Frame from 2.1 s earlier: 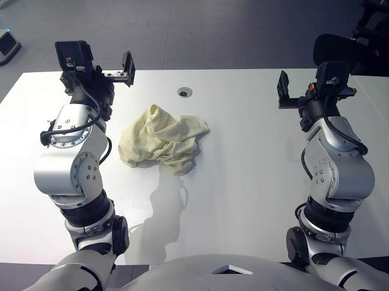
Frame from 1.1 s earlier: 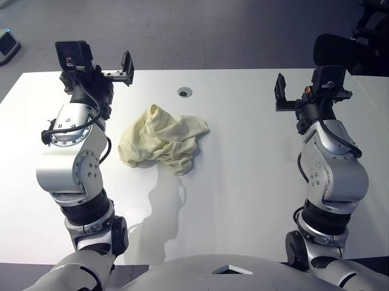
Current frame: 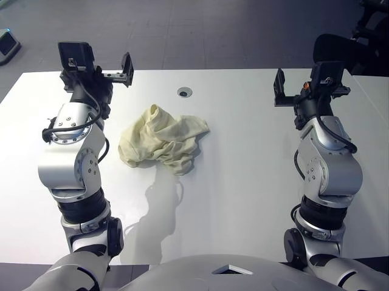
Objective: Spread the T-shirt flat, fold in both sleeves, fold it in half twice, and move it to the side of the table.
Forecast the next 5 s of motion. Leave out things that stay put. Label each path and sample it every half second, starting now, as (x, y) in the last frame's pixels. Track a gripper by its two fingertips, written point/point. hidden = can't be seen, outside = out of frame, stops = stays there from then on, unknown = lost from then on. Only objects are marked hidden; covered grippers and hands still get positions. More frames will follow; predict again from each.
pale yellow T-shirt: (163, 139) (167, 139) (181, 150) (193, 152) (204, 154) (212, 159) (213, 159) (214, 159) (214, 160) (213, 159) (211, 156)
left gripper: (69, 53)/(128, 53) (131, 113)/(157, 139) (182, 131)/(201, 159) (177, 130)/(193, 158) (172, 129)/(186, 157) (178, 134)/(191, 162) (179, 134)/(193, 163) (180, 135)/(194, 163) (180, 122)/(195, 153) (185, 120)/(199, 154) (182, 138)/(194, 170)
right gripper: (280, 69)/(338, 69) (277, 70)/(336, 70) (255, 83)/(309, 70) (236, 105)/(278, 87) (218, 127)/(247, 103) (214, 150)/(233, 126) (216, 150)/(229, 132) (218, 149)/(225, 139) (225, 142)/(228, 137) (234, 129)/(236, 126) (237, 135)/(239, 132)

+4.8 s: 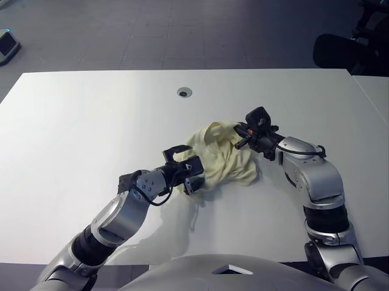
pale yellow T-shirt: (214, 158) (207, 155) (206, 154) (205, 154) (205, 154) (205, 154) (205, 154) (205, 154) (205, 154) (205, 142) (203, 115)
left gripper: (193, 147)/(205, 179) (166, 125)/(178, 156) (173, 127)/(188, 157) (180, 130)/(198, 158) (185, 132)/(206, 159) (185, 134)/(203, 158) (185, 135)/(201, 156) (190, 142)/(200, 155) (197, 150)/(200, 154) (187, 113)/(188, 115) (174, 64)/(175, 66)
right gripper: (235, 128)/(237, 125) (240, 145)/(242, 142) (241, 141)/(242, 138) (241, 138)/(243, 135) (241, 135)/(243, 132) (242, 134)/(243, 132) (242, 134)/(244, 131) (242, 133)/(244, 131) (242, 133)/(244, 131) (245, 117)/(247, 115) (249, 83)/(250, 80)

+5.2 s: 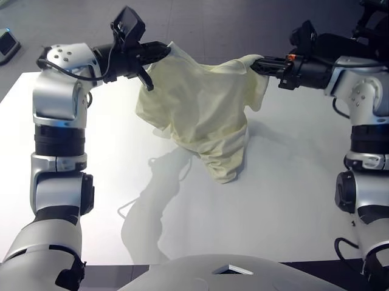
pale yellow T-shirt: (202, 103) (205, 90) (205, 69) (205, 32) (207, 108) (211, 149) (213, 161) (215, 164) stops
left gripper: (170, 48)/(171, 50) (153, 26)/(154, 28) (152, 24)/(153, 27) outside (179, 126)/(179, 129) (177, 192)/(175, 197) (162, 181)/(166, 196) (144, 150)/(155, 179) (128, 138)/(152, 161) (92, 114)/(134, 118) (86, 111)/(132, 110)
right gripper: (250, 67)/(252, 64) (263, 52)/(264, 50) (255, 38)/(256, 36) outside (245, 133)/(246, 130) (248, 202)/(247, 195) (262, 204)/(265, 187) (280, 189)/(288, 160) (288, 162)/(314, 142) (282, 169)/(290, 165) (280, 166)/(285, 165)

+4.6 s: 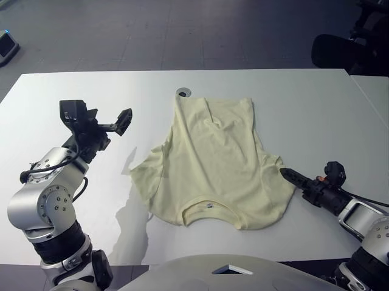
left gripper: (85, 110)/(131, 109) (87, 111)/(132, 110) (88, 113)/(134, 112) (90, 115)/(136, 114) (95, 118)/(139, 118) (99, 121)/(142, 122) (104, 120)/(147, 122) (106, 120)/(148, 122) (119, 145)/(151, 146) (134, 176)/(154, 175) (139, 178)/(150, 177)
right gripper: (280, 170)/(286, 169) (280, 165)/(285, 164) (281, 160)/(284, 160) (279, 159)/(283, 158) (270, 173)/(280, 170) (262, 188)/(277, 182) (259, 194)/(270, 190) (259, 196)/(263, 194) (262, 176)/(270, 175) (267, 150)/(281, 150) (264, 150)/(282, 150)

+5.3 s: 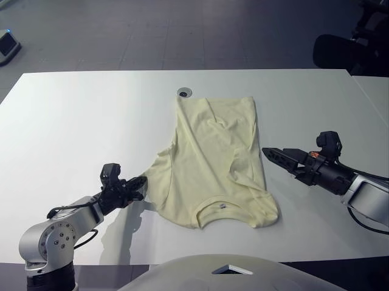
pale yellow T-shirt: (211, 165) (199, 166) (196, 167) (199, 167) (201, 167) (201, 168) (201, 169) (202, 169) (202, 174) (202, 183) (201, 164)
left gripper: (142, 179)/(147, 178) (129, 175)/(132, 174) (136, 169)/(140, 169) (157, 161)/(163, 165) (165, 164)/(171, 175) (154, 181)/(156, 209) (159, 198)/(158, 222) (164, 212)/(162, 221) (167, 223)/(167, 227) (168, 229)/(170, 232) (172, 169)/(175, 174)
right gripper: (262, 149)/(283, 150) (266, 154)/(287, 156) (265, 163)/(287, 158) (261, 174)/(284, 157) (255, 192)/(273, 165) (247, 218)/(250, 184) (243, 224)/(238, 197) (243, 219)/(236, 206) (248, 217)/(241, 210) (255, 218)/(249, 213) (246, 172)/(242, 166)

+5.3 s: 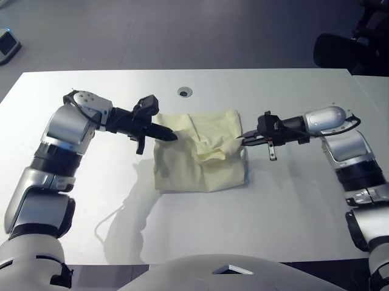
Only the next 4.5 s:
pale yellow T-shirt: (200, 153) (201, 144) (203, 133) (203, 124) (205, 127) (205, 134) (202, 144) (201, 148) (202, 144) (202, 144)
left gripper: (174, 133)/(177, 139) (177, 116)/(178, 119) (172, 110)/(173, 112) (173, 102)/(173, 104) (180, 116)/(181, 118) (183, 123)/(184, 126) (179, 121)/(179, 124) (172, 116)/(174, 119) (165, 108)/(172, 116) (168, 110)/(182, 128)
right gripper: (241, 144)/(238, 138) (229, 121)/(230, 115) (231, 104)/(233, 99) (226, 84)/(229, 81) (227, 111)/(229, 107) (227, 126)/(228, 122) (225, 124)/(227, 121) (227, 117)/(231, 114) (231, 105)/(237, 99) (219, 104)/(232, 89)

